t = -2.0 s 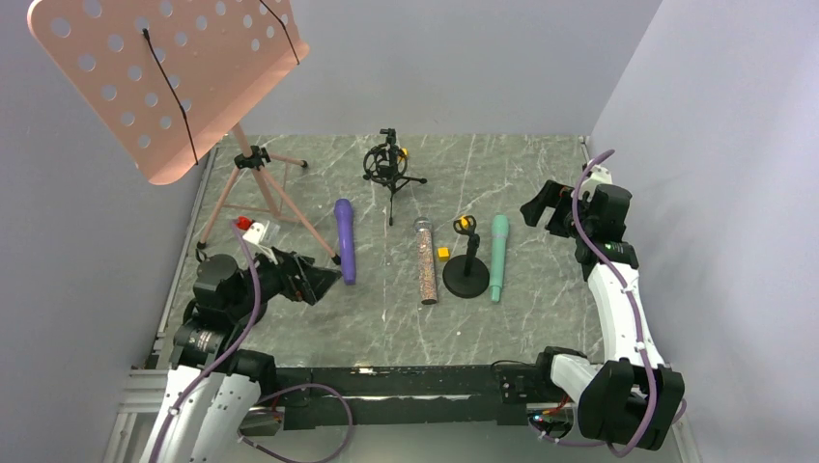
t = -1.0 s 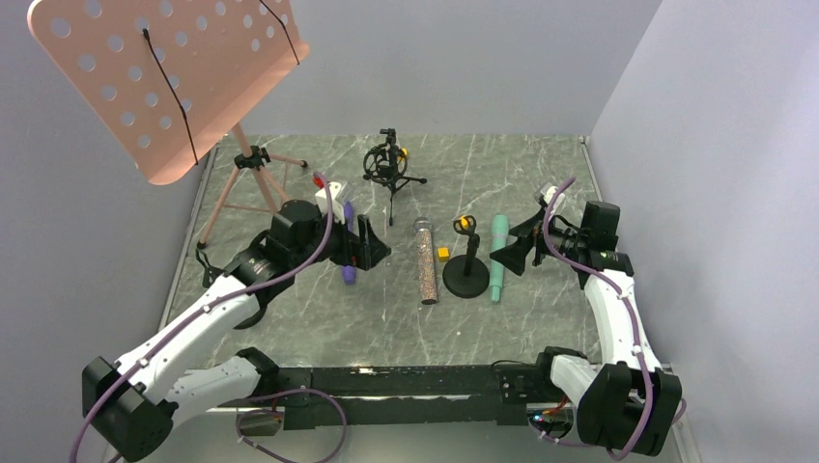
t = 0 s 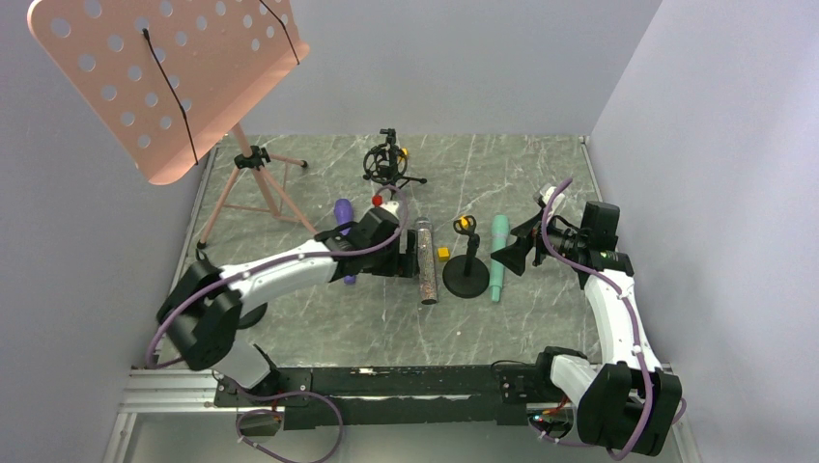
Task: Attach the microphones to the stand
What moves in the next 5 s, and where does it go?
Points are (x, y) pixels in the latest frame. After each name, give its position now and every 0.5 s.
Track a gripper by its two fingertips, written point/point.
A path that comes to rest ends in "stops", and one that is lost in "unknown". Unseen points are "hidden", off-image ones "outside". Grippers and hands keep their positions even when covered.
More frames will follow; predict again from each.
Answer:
glittery microphone with silver head: (426, 261) (427, 261) (419, 258) (399, 262) (421, 219) (466, 183) (469, 183) (435, 156) (394, 127) (380, 118) (382, 134)
robot's left gripper: (386, 268)/(417, 271) (403, 275)/(434, 276) (403, 278)/(426, 280) (389, 282)/(403, 284) (396, 252)/(410, 257) (454, 221)/(465, 228) (459, 222)/(469, 230) (407, 218)/(435, 232) (338, 261)/(372, 271) stops
robot's right gripper: (492, 253)/(511, 231) (492, 253)/(511, 231) (492, 253)/(511, 231) (492, 253)/(511, 231) (495, 238)/(512, 213) (471, 208)/(472, 192) (454, 190)/(451, 185) (422, 154)/(422, 147) (366, 117)/(374, 106) (363, 115)/(371, 104) (364, 139)/(368, 124)

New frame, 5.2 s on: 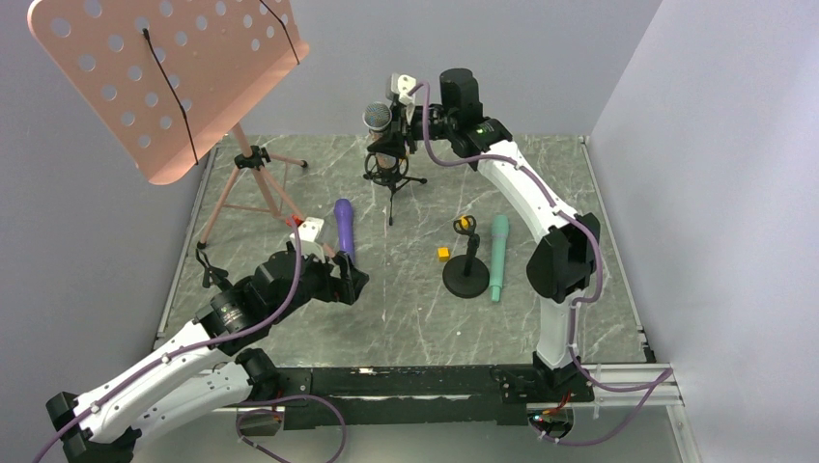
robot's left gripper: (333, 266)/(366, 275) (334, 268)/(367, 277) (335, 268)/(368, 277) (335, 268)/(368, 277) (341, 272)/(374, 282) (362, 270)/(393, 279) (363, 264)/(394, 274) (359, 262)/(390, 272) (371, 266)/(396, 284) stops
robot's right gripper: (368, 148)/(370, 132) (375, 163)/(378, 150) (373, 167)/(379, 147) (375, 162)/(385, 135) (424, 176)/(437, 141) (494, 225)/(522, 224) (491, 240)/(515, 244) (487, 250)/(509, 252) (491, 237)/(520, 226) (465, 271)/(477, 245) (462, 254)/(468, 248)

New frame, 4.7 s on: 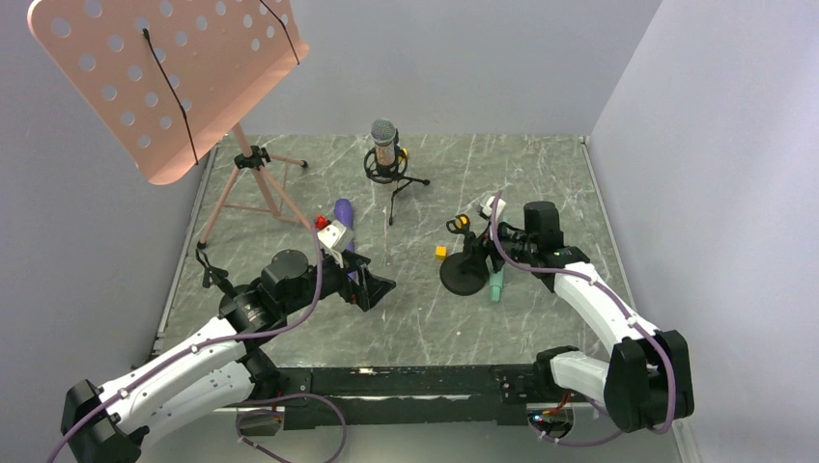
purple microphone: (346, 240) (346, 240) (346, 240) (346, 240) (346, 240) (346, 240) (346, 240) (346, 240) (347, 240) (351, 253) (380, 238)
black round-base microphone stand: (463, 261) (462, 270) (461, 279) (461, 285) stops
robot's left gripper: (370, 261)/(394, 282) (369, 260)/(394, 281) (367, 263)/(392, 284) (368, 263)/(394, 283) (369, 264)/(394, 284) (366, 265)/(391, 284) (356, 259)/(388, 268) (342, 245)/(373, 248) (341, 251)/(358, 251) (344, 265)/(355, 265) (367, 273)/(375, 277)
robot's right gripper: (457, 265)/(469, 247) (464, 251)/(468, 247) (464, 279)/(465, 272) (462, 285)/(470, 259) (459, 269)/(462, 263) (460, 279)/(460, 271) (468, 286)/(472, 254) (485, 272)/(497, 240) (487, 271)/(499, 241) (489, 273)/(501, 243) (497, 261)/(512, 228)

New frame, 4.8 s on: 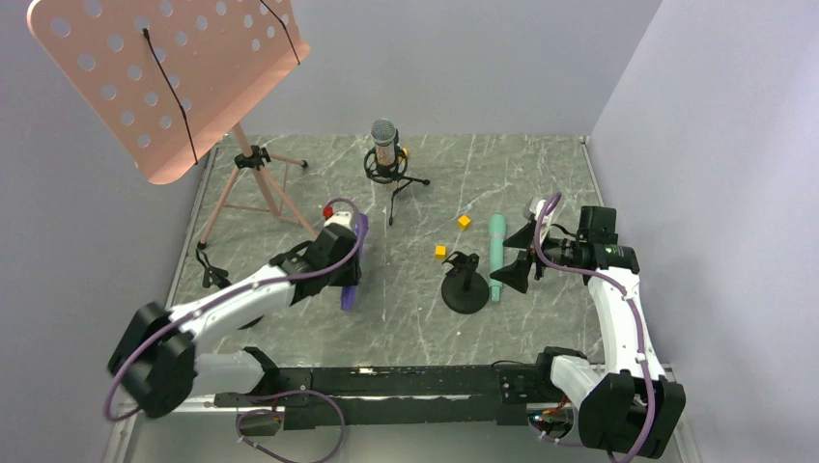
purple microphone: (354, 260) (411, 210) (462, 171) (475, 175) (471, 181) (466, 196) (453, 208) (428, 221) (422, 235) (441, 242) (450, 246)
robot's left gripper: (347, 272)/(358, 273) (388, 255)/(395, 261) (459, 189)/(465, 195) (477, 193)/(482, 198) (467, 183)/(478, 200) (470, 181)/(476, 194) (472, 192)/(474, 198) (422, 207)/(427, 218) (435, 234)/(439, 245) (455, 236)/(458, 246) (458, 237)/(462, 247)
robot's right gripper: (491, 273)/(503, 243) (496, 250)/(508, 214) (463, 248)/(464, 218) (458, 230)/(456, 216) (456, 232)/(456, 226) (455, 252)/(454, 243) (455, 259)/(455, 246) (464, 270)/(468, 233) (458, 234)/(457, 198) (450, 230)/(444, 201) (447, 232)/(441, 209)

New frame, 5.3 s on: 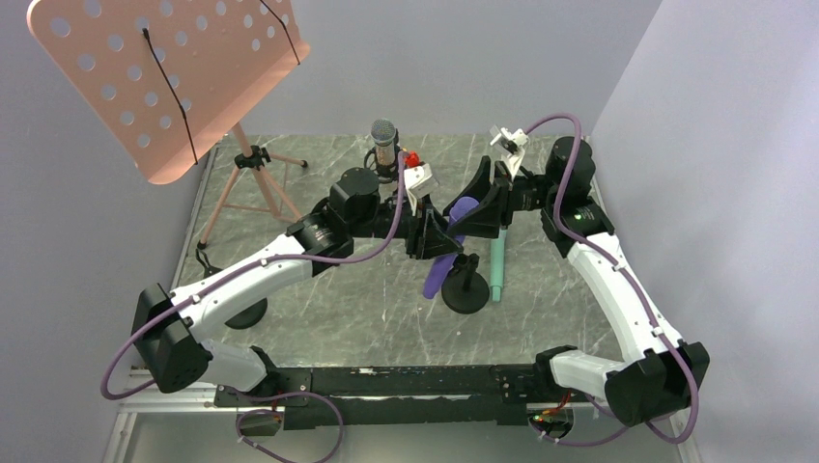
purple microphone: (450, 247) (486, 209) (495, 206) (494, 216) (493, 218) (492, 219) (490, 223) (484, 231) (464, 247) (457, 253) (459, 256)
robot's left gripper: (459, 236)/(462, 247) (412, 242)/(422, 268) (438, 263)/(438, 263) (449, 269)/(449, 269) (451, 264)/(453, 270) (450, 262)/(454, 272) (451, 262)/(455, 272) (447, 263)/(453, 278) (431, 265)/(441, 286) (408, 266)/(421, 289) (377, 252)/(402, 282)
robot's right gripper: (448, 228)/(443, 212) (484, 189)/(485, 172) (498, 188)/(500, 171) (496, 194)/(497, 179) (494, 197)/(496, 183) (494, 196)/(496, 181) (487, 203)/(491, 188) (485, 219)/(489, 204) (462, 242)/(465, 226) (452, 247)/(455, 232) (464, 246)/(471, 219)

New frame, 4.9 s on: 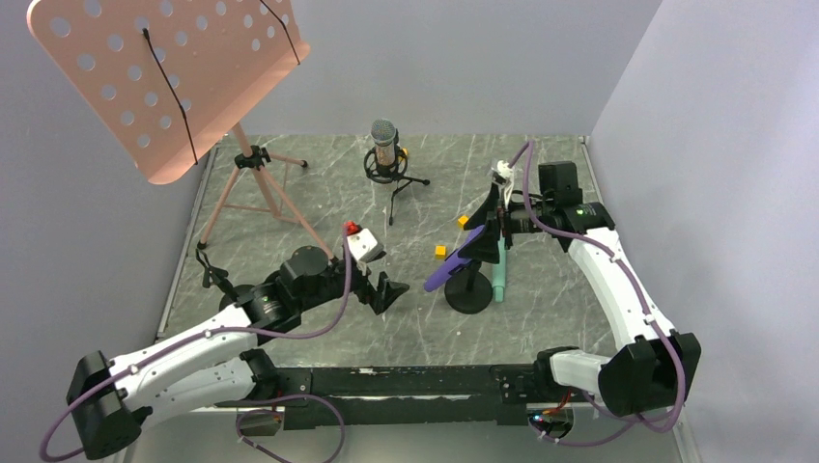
purple microphone: (458, 256) (460, 257) (461, 257) (461, 257) (461, 257) (461, 257) (461, 257) (461, 257) (461, 253) (487, 189) (532, 148)
black round-base microphone stand: (468, 285) (468, 285) (468, 285) (468, 285) (468, 285) (468, 285) (468, 285) (468, 285) (467, 285) (488, 230) (525, 195)
robot's left gripper: (385, 254)/(408, 285) (337, 256)/(369, 278) (305, 261)/(341, 275) stops
robot's right gripper: (458, 252)/(464, 226) (492, 239)/(502, 207) (491, 274)/(497, 235) (475, 292)/(470, 263) (472, 281)/(469, 261) (472, 278)/(468, 260) (477, 280)/(474, 255) (474, 287)/(478, 255) (465, 264)/(465, 258) (473, 216)/(476, 209) (539, 159)/(546, 157)

